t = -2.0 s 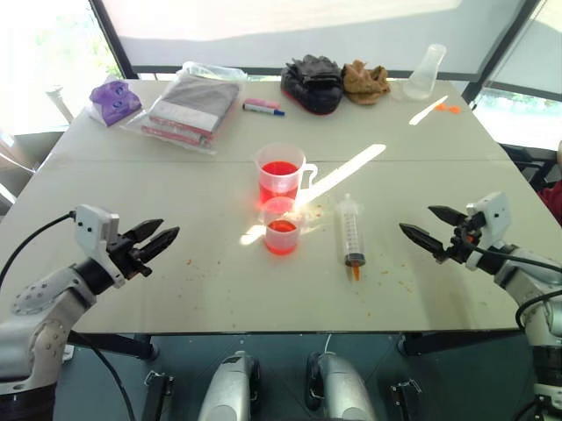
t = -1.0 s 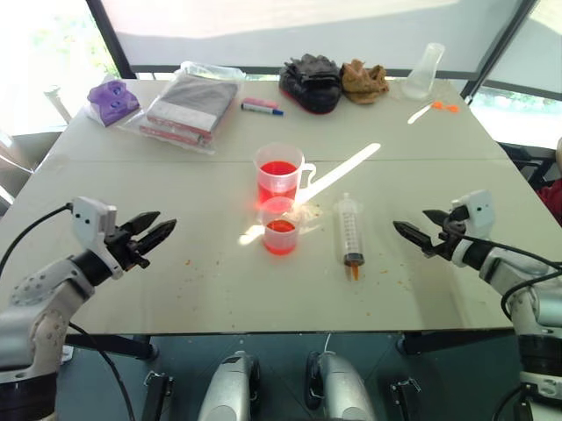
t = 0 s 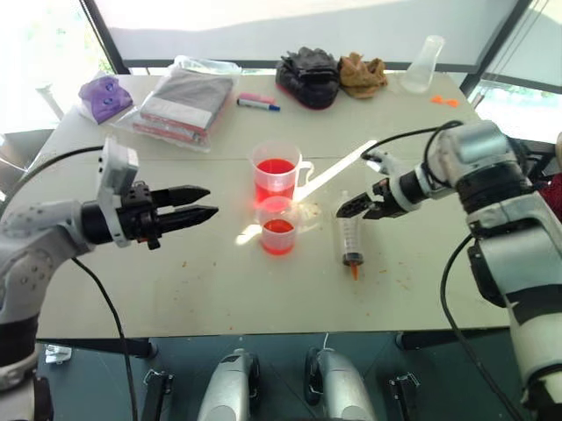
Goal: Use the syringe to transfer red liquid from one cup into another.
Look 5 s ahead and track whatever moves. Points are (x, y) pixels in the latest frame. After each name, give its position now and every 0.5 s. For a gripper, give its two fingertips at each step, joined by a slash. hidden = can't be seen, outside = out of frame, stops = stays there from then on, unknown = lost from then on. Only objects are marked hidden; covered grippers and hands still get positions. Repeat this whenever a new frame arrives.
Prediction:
clear plastic syringe with orange tip: (351, 234) (365, 234) (329, 112) (270, 97) (251, 97) (253, 119) (257, 129) (260, 133) (262, 130) (260, 125) (270, 107)
left gripper: (211, 192)/(219, 209) (201, 198)/(213, 214) (153, 125)/(170, 139) (182, 51)/(198, 68) (219, 33)/(233, 54) (236, 53)/(244, 76) (250, 72)/(256, 81) (256, 80)/(260, 86) (254, 73)/(259, 79) (245, 71)/(251, 81) (218, 95)/(228, 116)
right gripper: (336, 216)/(344, 207) (340, 223)/(350, 211) (313, 100)/(321, 95) (251, 85)/(271, 75) (233, 83)/(257, 73) (235, 109)/(259, 97) (239, 120)/(262, 107) (243, 125)/(266, 114) (246, 124)/(269, 115) (246, 124)/(269, 114) (255, 106)/(278, 94)

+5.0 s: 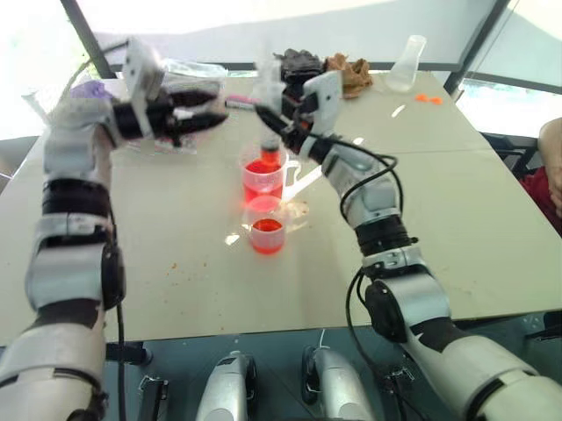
clear plastic syringe with orange tip: (270, 107) (263, 86) (278, 121) (276, 143) (276, 158) (274, 162) (270, 170) (284, 143) (307, 112) (320, 155) (333, 199)
left gripper: (218, 95)/(228, 116) (174, 89)/(189, 105) (183, 76)/(199, 92) (224, 70)/(235, 90) (266, 76)/(270, 100) (274, 91)/(276, 102) (273, 106)/(274, 115) (252, 94)/(257, 106) (224, 81)/(234, 96) (216, 125)/(227, 138) (207, 169)/(221, 181)
right gripper: (255, 106)/(278, 94) (246, 78)/(270, 72) (259, 115)/(290, 105) (258, 138)/(286, 129) (258, 152)/(286, 143) (257, 156)/(285, 146) (254, 157)/(282, 147) (270, 126)/(299, 116) (296, 91)/(325, 82) (311, 133)/(331, 125) (326, 175)/(338, 167)

